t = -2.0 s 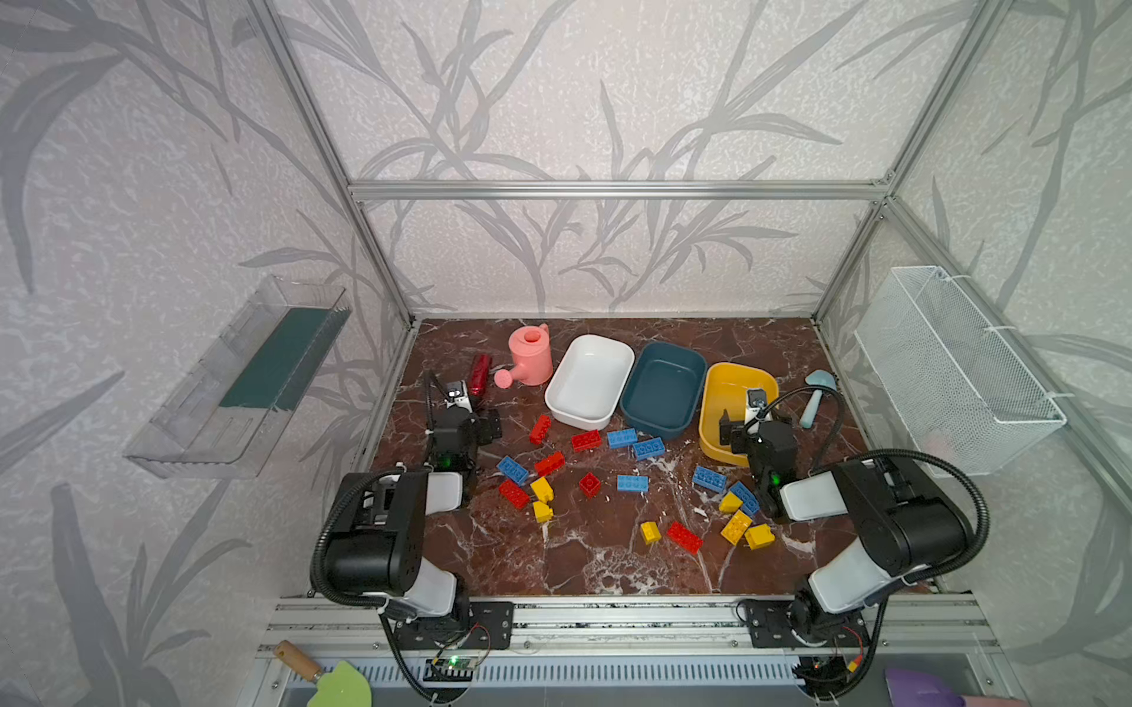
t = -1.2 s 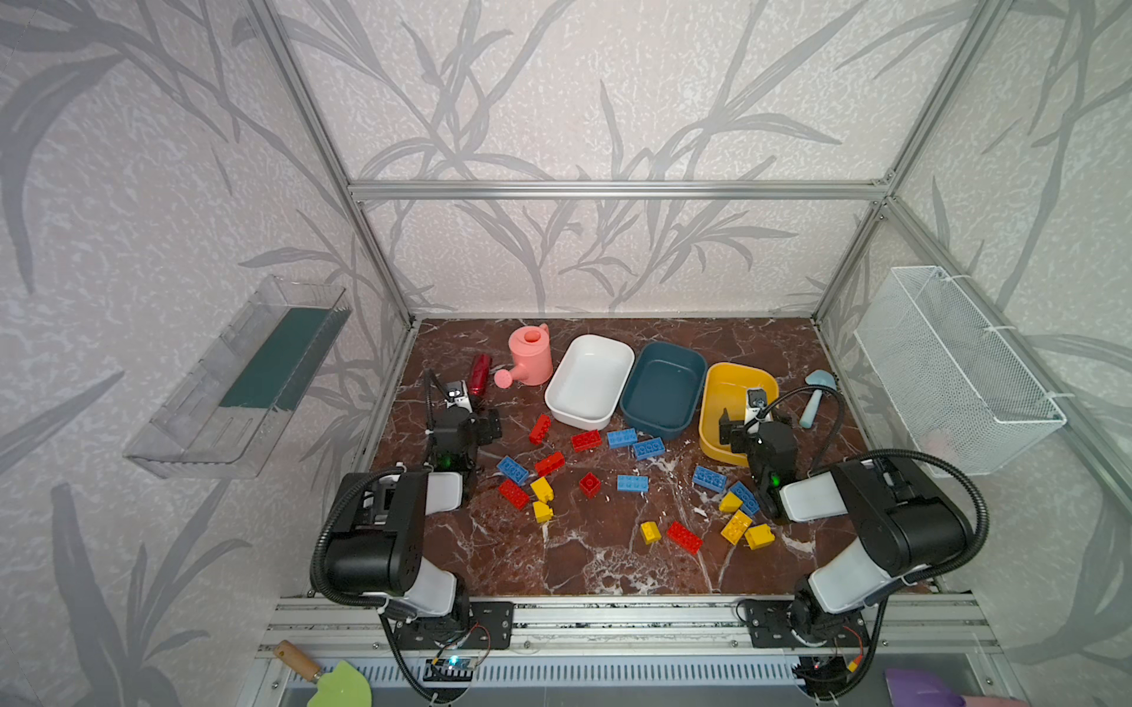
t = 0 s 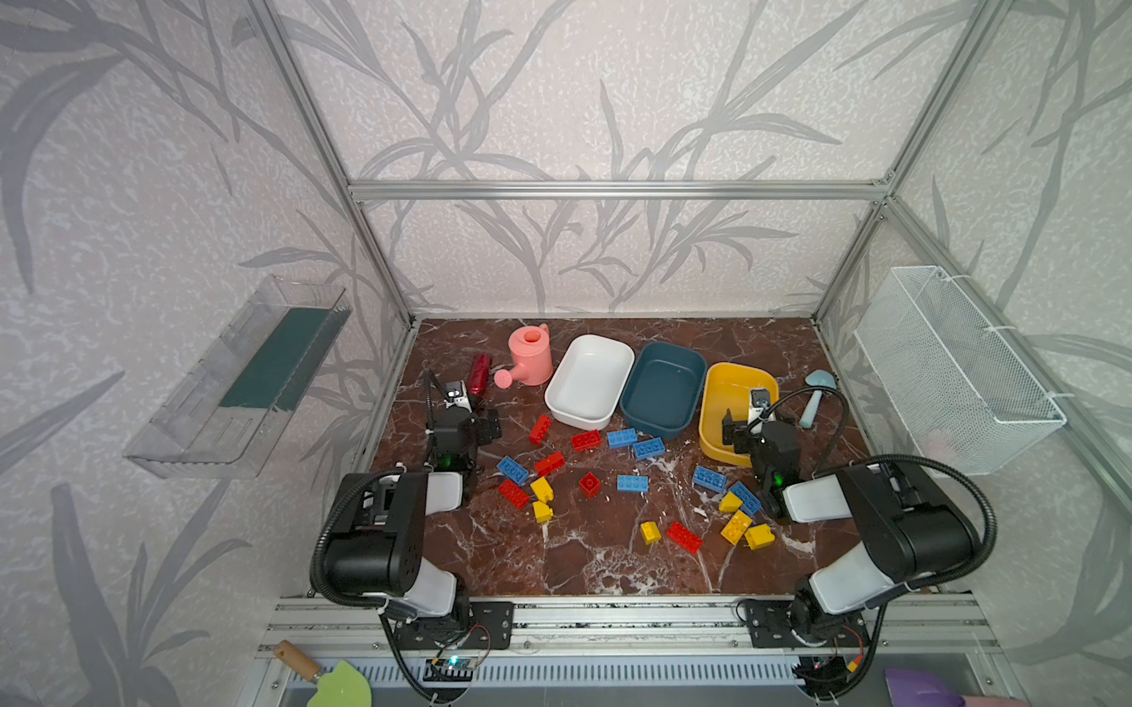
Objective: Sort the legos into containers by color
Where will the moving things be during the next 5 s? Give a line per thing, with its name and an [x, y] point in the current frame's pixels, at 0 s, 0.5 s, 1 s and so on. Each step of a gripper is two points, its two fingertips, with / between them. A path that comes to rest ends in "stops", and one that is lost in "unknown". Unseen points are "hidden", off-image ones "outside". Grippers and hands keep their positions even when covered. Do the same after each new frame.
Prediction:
small red square brick: [589, 484] [589, 484] [589, 484] hidden hidden hidden [568, 373] [572, 387] stops
robot's left gripper: [445, 414]/[487, 407] [444, 363]/[492, 354] [436, 434]/[486, 419] [434, 463]/[479, 445] [440, 461]/[475, 447] [449, 459]/[482, 447] [469, 453]/[502, 444] [485, 450]/[530, 445] [503, 444]/[541, 446] [537, 438]/[566, 448] [545, 456]/[566, 467]
robot's right gripper: [729, 411]/[773, 408] [686, 368]/[735, 354] [590, 490]/[621, 457] [574, 501]/[601, 472] [585, 497]/[598, 483] [579, 460]/[591, 450] [566, 379]/[577, 373] [564, 379]/[581, 373] [589, 391]/[613, 383] [646, 464]/[667, 456] [665, 472]/[685, 461]

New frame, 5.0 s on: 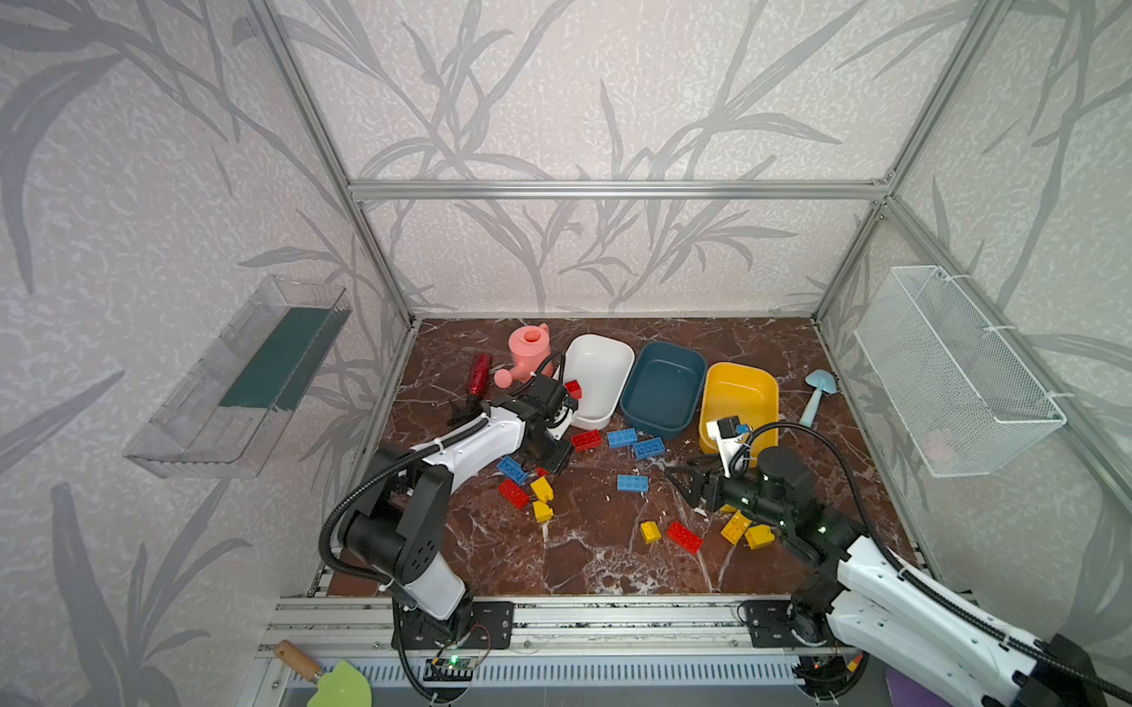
long red brick: [550, 463] hidden hidden hidden hidden [587, 392] stops
robot's left gripper: [545, 455]/[566, 467] [548, 466]/[556, 471] [553, 414]/[561, 418] [572, 377]/[581, 379] [581, 373]/[594, 376] [563, 364]/[596, 369] [502, 416]/[545, 418] [474, 445]/[518, 448] stops
robot's right gripper: [665, 471]/[685, 461] [666, 470]/[687, 459] [666, 469]/[688, 459] [666, 468]/[690, 458] [659, 472]/[689, 459] [642, 477]/[674, 457] [614, 490]/[647, 464] [588, 488]/[623, 463] [569, 474]/[608, 453] [558, 455]/[598, 439] [561, 449]/[601, 434]

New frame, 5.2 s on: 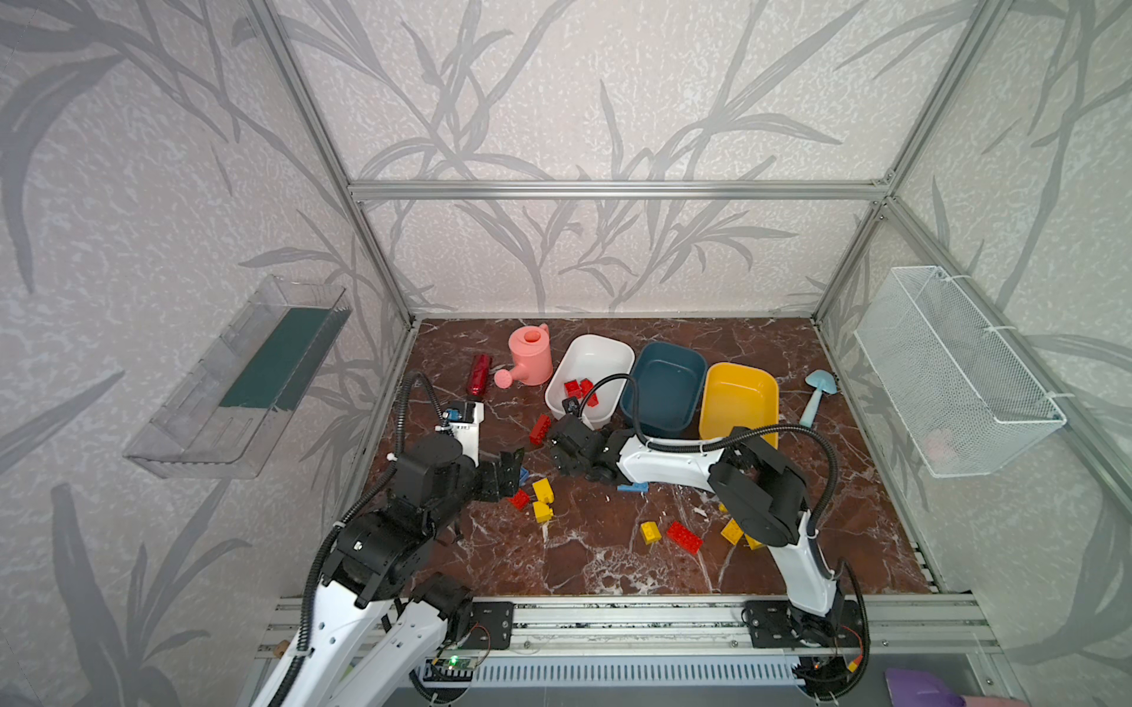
robot's right gripper: [561, 450]/[601, 435] [563, 449]/[602, 434] [564, 445]/[604, 429] [566, 442]/[606, 427] [567, 444]/[606, 430] [569, 441]/[609, 426] [574, 440]/[613, 426] [577, 438]/[603, 429] [568, 443]/[594, 432] [562, 385]/[588, 378] [571, 381]/[608, 371]

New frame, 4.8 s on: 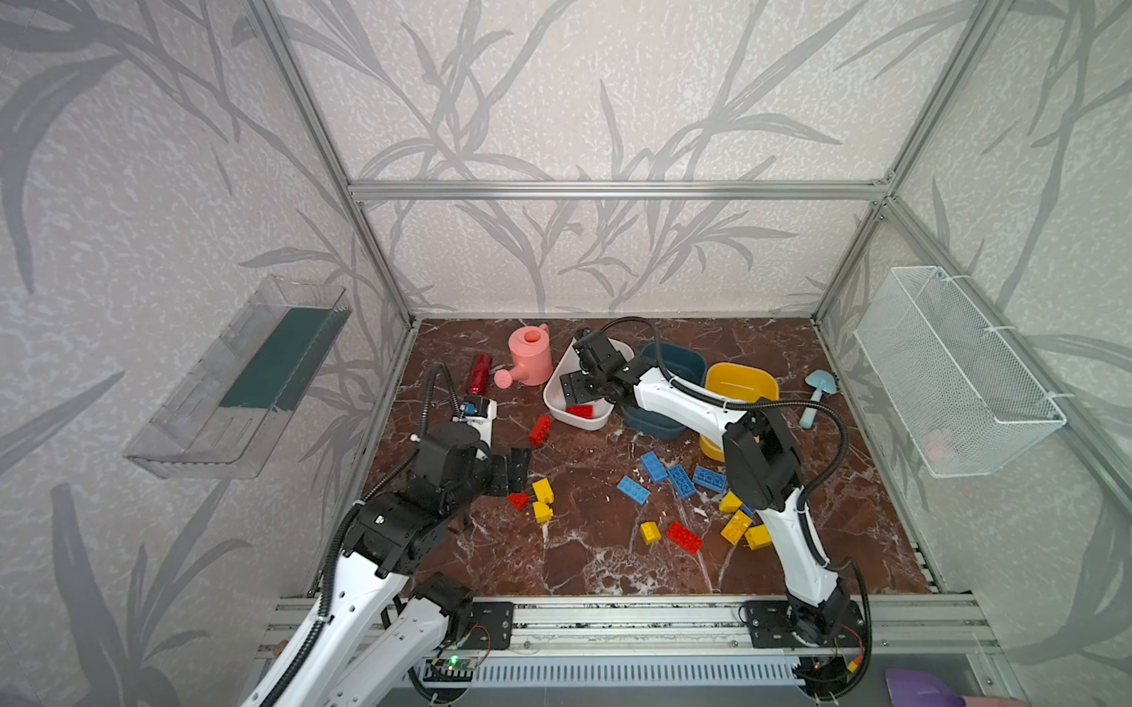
long red brick: [540, 428] [540, 428] hidden hidden hidden hidden hidden [598, 401] stops
robot's left gripper: [489, 449]/[531, 452] [506, 445]/[544, 448] [523, 436]/[551, 442] [523, 436]/[543, 440] [533, 435]/[542, 436] [542, 413]/[551, 414] [571, 388]/[580, 389] [562, 380]/[591, 382] [487, 392]/[530, 394] [424, 448]/[478, 446] [424, 460]/[478, 458]
robot's right gripper: [563, 386]/[599, 377] [618, 396]/[658, 384] [656, 477]/[689, 463] [652, 484]/[679, 469] [648, 486]/[676, 472] [647, 487]/[675, 472] [647, 488]/[675, 473] [626, 500]/[658, 477] [562, 508]/[592, 471] [511, 538]/[537, 502] [500, 531]/[523, 501]

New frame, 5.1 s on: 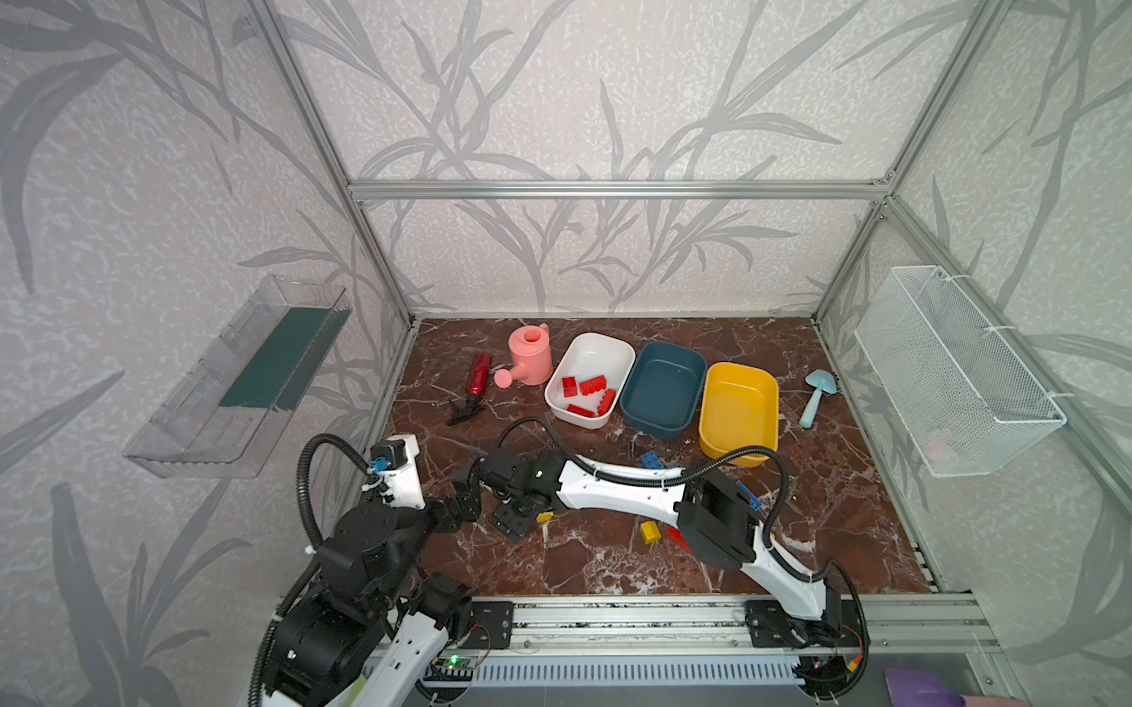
long red brick: hidden hidden hidden [501, 495] [501, 495] [501, 495] hidden hidden hidden hidden [563, 369]
robot's left gripper: [425, 460]/[479, 459] [429, 461]/[483, 461] [431, 461]/[484, 461] [433, 460]/[487, 460] [439, 460]/[492, 460] [407, 468]/[463, 463] [398, 471]/[454, 465] [398, 472]/[454, 465] [398, 471]/[454, 465] [418, 459]/[474, 453] [475, 439]/[525, 440]
robot's right gripper: [501, 527]/[525, 498] [502, 519]/[522, 494] [512, 510]/[520, 500] [523, 473]/[532, 465] [555, 404]/[565, 399] [510, 488]/[538, 462] [491, 507]/[524, 483] [485, 504]/[510, 486] [495, 500]/[508, 490] [514, 429]/[527, 422] [557, 359]/[569, 357]

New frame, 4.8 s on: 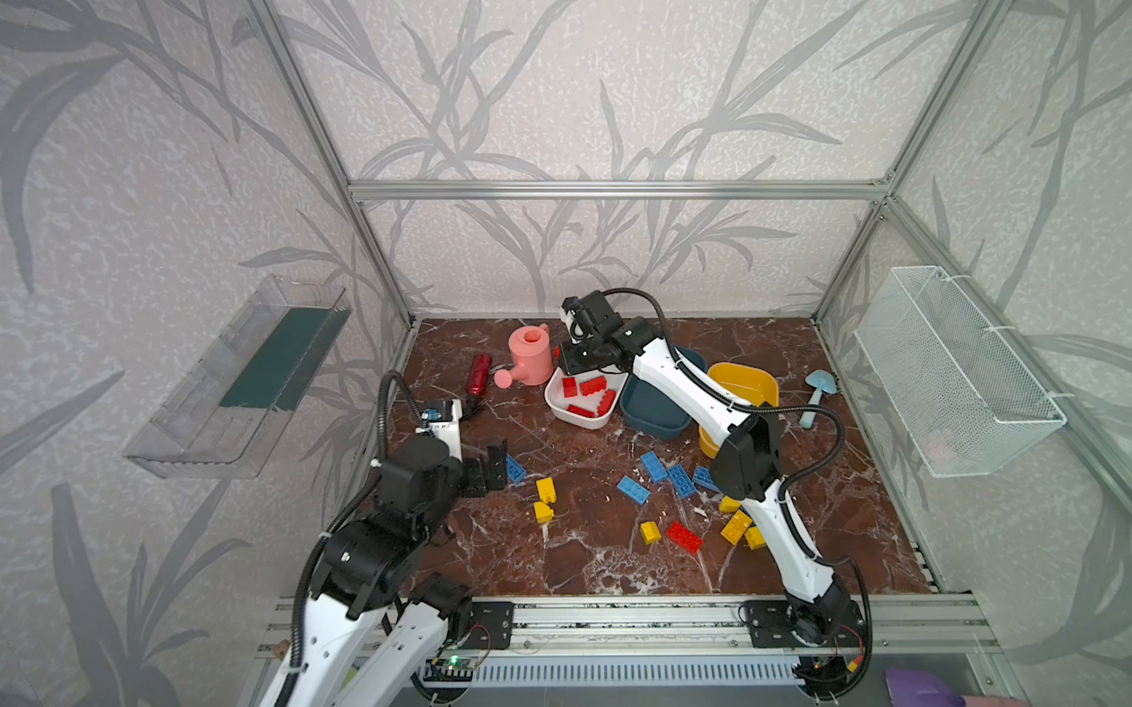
long red brick: [561, 357] [566, 387] [568, 399] stops
long red brick: [683, 536] [683, 536] [683, 536] hidden hidden hidden hidden hidden [585, 391] stops
robot's left gripper: [454, 443]/[506, 441] [511, 434]/[555, 441] [614, 453]/[649, 482] [671, 502]/[710, 534] [666, 522]/[706, 553] [669, 527]/[693, 544] [636, 446]/[663, 455] [587, 381]/[612, 383] [575, 371]/[609, 374] [534, 395]/[576, 394] [502, 462]/[545, 458]
robot's right gripper: [555, 363]/[568, 360] [554, 368]/[579, 365] [663, 337]/[692, 346] [756, 360]/[787, 384] [758, 382]/[790, 406] [758, 379]/[788, 403] [727, 389]/[760, 406] [681, 425]/[717, 429] [647, 463]/[682, 449] [609, 491]/[638, 467] [618, 499]/[637, 481]

